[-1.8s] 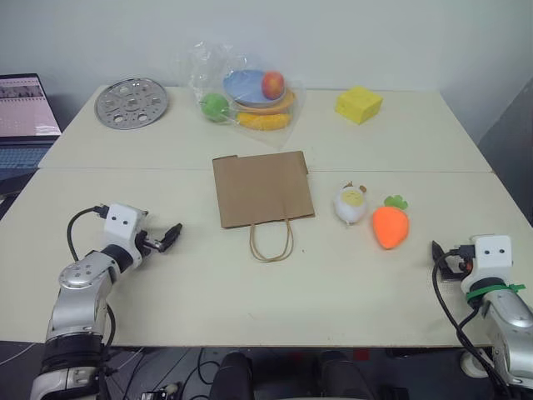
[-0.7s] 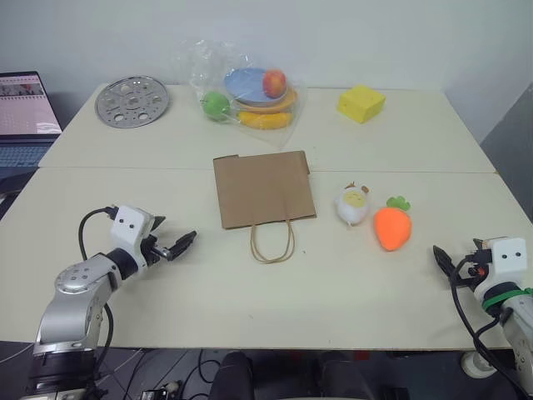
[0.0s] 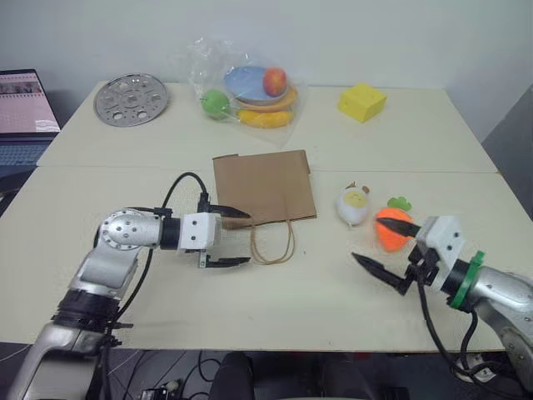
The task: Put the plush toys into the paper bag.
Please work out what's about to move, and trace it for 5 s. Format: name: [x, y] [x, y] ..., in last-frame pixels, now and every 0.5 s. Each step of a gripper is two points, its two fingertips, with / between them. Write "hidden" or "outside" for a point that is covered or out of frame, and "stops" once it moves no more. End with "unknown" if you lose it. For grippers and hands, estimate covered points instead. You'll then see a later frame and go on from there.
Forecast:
brown paper bag: [264, 189] [265, 188] [265, 188] [268, 186] [272, 182] [281, 176] [285, 179] [288, 183] [283, 191] stops
left gripper: [251, 217]/[251, 259] [262, 220]/[260, 259] [268, 222]/[265, 261] [274, 214]/[272, 241] [282, 200]/[281, 207] [291, 162]/[290, 166] [295, 165]/[294, 168] [297, 174]/[296, 177] [296, 150]/[296, 153] [286, 98]/[286, 101] [285, 107]/[285, 110]
right gripper: [351, 253]/[376, 219] [346, 250]/[371, 217] [347, 251]/[372, 218] [347, 251]/[373, 218] [347, 249]/[374, 218] [333, 219]/[361, 192] [321, 201]/[335, 189] [311, 197]/[313, 193] [295, 210]/[298, 207] [291, 227]/[294, 223] [292, 226]/[295, 223]

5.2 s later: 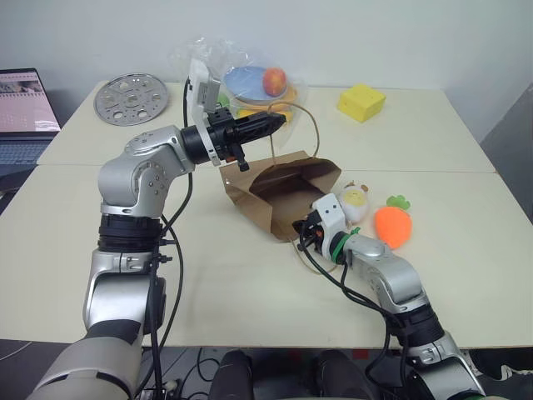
brown paper bag: [281, 193] [280, 182] [282, 190] [282, 176] [281, 168] [279, 167] [279, 167] [278, 168] [279, 171] [278, 177] [275, 186]
orange carrot plush: [392, 224] [392, 224] [392, 224] [392, 224] [393, 223] [395, 221] [397, 208] [372, 178] [317, 188] [291, 192] [283, 192]
left gripper: [286, 117]/[286, 120] [279, 87]/[279, 90] [286, 112]/[286, 115] [292, 122]/[291, 125] [290, 124]/[289, 127] [289, 126]/[288, 129] [288, 127]/[288, 130] [289, 126]/[289, 130] [295, 125]/[295, 129] [303, 129]/[302, 133] [308, 130]/[308, 133]
right gripper: [292, 225]/[296, 222] [294, 223]/[297, 219] [300, 222]/[306, 217] [286, 213]/[311, 198] [329, 216]/[356, 198] [369, 223]/[395, 212] [394, 215]/[404, 210] [372, 185]/[379, 180] [318, 194]/[325, 189] [290, 199]/[298, 194] [277, 201]/[285, 196]

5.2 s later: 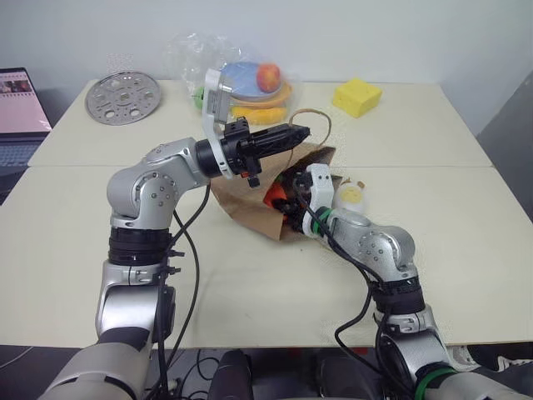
brown paper bag: [274, 190] [270, 182] [265, 177] [265, 177] [266, 176] [265, 176] [256, 183] [253, 185] [259, 187] [264, 189] [259, 189]
orange carrot plush: [280, 192] hidden [259, 185] [262, 187] [261, 186] hidden [244, 186] [253, 191] [263, 194] [269, 196] [268, 193]
white and yellow egg plush: [350, 201] hidden [346, 201] [340, 199] [377, 182] [339, 155] [313, 166] [322, 177] [308, 182] [289, 185] [284, 179]
left gripper: [310, 130]/[310, 133] [299, 144]/[299, 147] [291, 141]/[290, 144] [284, 141]/[283, 145] [282, 141]/[281, 144] [284, 138]/[284, 141] [289, 133]/[289, 136] [288, 132]/[288, 136] [295, 133]/[295, 137] [303, 136]/[302, 139] [309, 137]/[308, 141]
right gripper: [272, 202]/[281, 197] [283, 187]/[308, 172] [341, 191]/[373, 182] [329, 202]/[347, 195] [368, 187]/[379, 183] [332, 158]/[340, 155] [306, 169]/[313, 166] [316, 183]/[323, 179] [302, 188]/[308, 184] [281, 189]/[288, 185] [274, 181]/[281, 178]

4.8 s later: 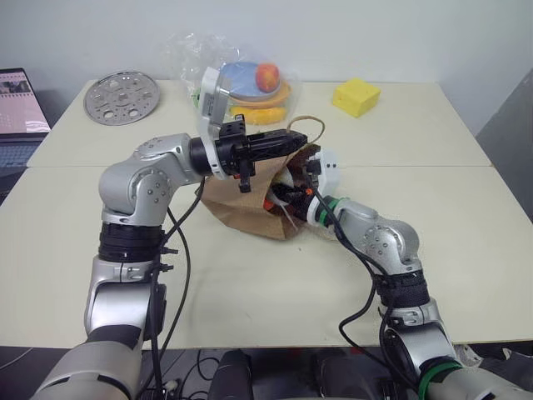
brown paper bag: [263, 191] [253, 186] [258, 189] [260, 191] [262, 190] [262, 189] [264, 188] [263, 188] [263, 187] [273, 177] [283, 177]
orange carrot plush: [268, 196] [268, 188] [271, 195] [272, 197] [275, 198] [275, 197] [277, 195] [276, 195] [276, 194] [284, 183] [287, 179]
white and yellow egg plush: [282, 184] [287, 172] [285, 179] [288, 183] [293, 187] [294, 186] [296, 185] [295, 186] [294, 183] [294, 163] [283, 161]
left gripper: [307, 138]/[306, 141] [311, 137]/[311, 140] [307, 142]/[306, 145] [305, 138]/[304, 141] [304, 136]/[303, 139] [302, 135]/[301, 138] [301, 135]/[301, 138] [301, 135]/[301, 138] [300, 133]/[299, 137] [287, 120]/[287, 123] [266, 121]/[265, 124]
right gripper: [272, 188]/[279, 184] [277, 171]/[285, 168] [276, 181]/[283, 177] [284, 181]/[302, 176] [306, 177]/[336, 172] [333, 262]/[361, 247] [321, 226]/[326, 224] [329, 212]/[335, 210] [339, 215]/[342, 212] [353, 161]/[355, 159] [329, 126]/[332, 122]

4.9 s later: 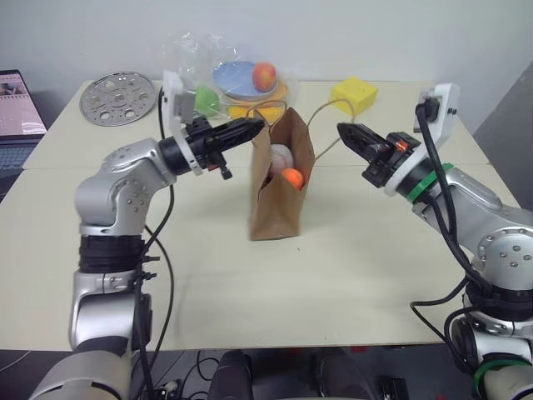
brown paper bag: [281, 175] [289, 186] [285, 188] [281, 190] [280, 191] [284, 189] [286, 189] [287, 188] [296, 167] [298, 186] [310, 186]
orange carrot plush: [290, 180] [277, 177] [275, 184] [272, 190] [271, 194] [274, 193] hidden hidden hidden hidden hidden
white and yellow egg plush: [280, 160] [298, 166] [297, 169] [295, 172] [295, 173] [297, 174] hidden hidden hidden hidden hidden
left gripper: [265, 122]/[264, 125] [271, 118]/[270, 122] [259, 129]/[264, 139] [248, 139]/[259, 157] [234, 152]/[255, 178] [237, 185]/[262, 210] [246, 187]/[259, 201] [253, 187]/[255, 191] [264, 137]/[265, 141] [266, 147]/[267, 151] [275, 154]/[277, 158]
right gripper: [337, 127]/[340, 123] [298, 122]/[301, 119] [291, 140]/[304, 133] [284, 158]/[307, 147] [284, 175]/[312, 161] [291, 187]/[317, 170] [300, 179]/[327, 165] [307, 172]/[336, 161] [319, 171]/[348, 160] [345, 192]/[368, 176] [368, 216]/[387, 196]

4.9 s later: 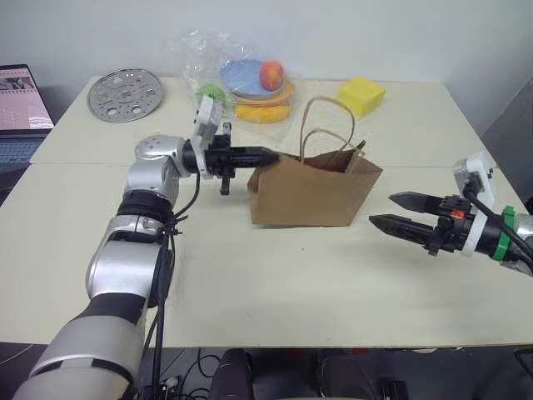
brown paper bag: [310, 188] [311, 179] [309, 179] [303, 190] [303, 192] [305, 191] [307, 191] [308, 194] [319, 187] [329, 200] [328, 212]
left gripper: [277, 154]/[279, 158] [266, 155]/[267, 159] [267, 148]/[269, 152] [272, 165]/[273, 169] [268, 163]/[270, 178] [262, 152]/[264, 181] [258, 162]/[263, 191] [264, 177]/[267, 188] [275, 164]/[277, 169] [287, 171]/[288, 176] [288, 182]/[290, 186]
right gripper: [369, 217]/[388, 197] [364, 211]/[385, 191] [366, 216]/[387, 196] [381, 226]/[400, 205] [382, 226]/[401, 204] [378, 222]/[397, 201] [375, 219]/[395, 198] [375, 217]/[395, 198] [401, 224]/[425, 206] [419, 245]/[443, 224] [414, 248]/[435, 223]

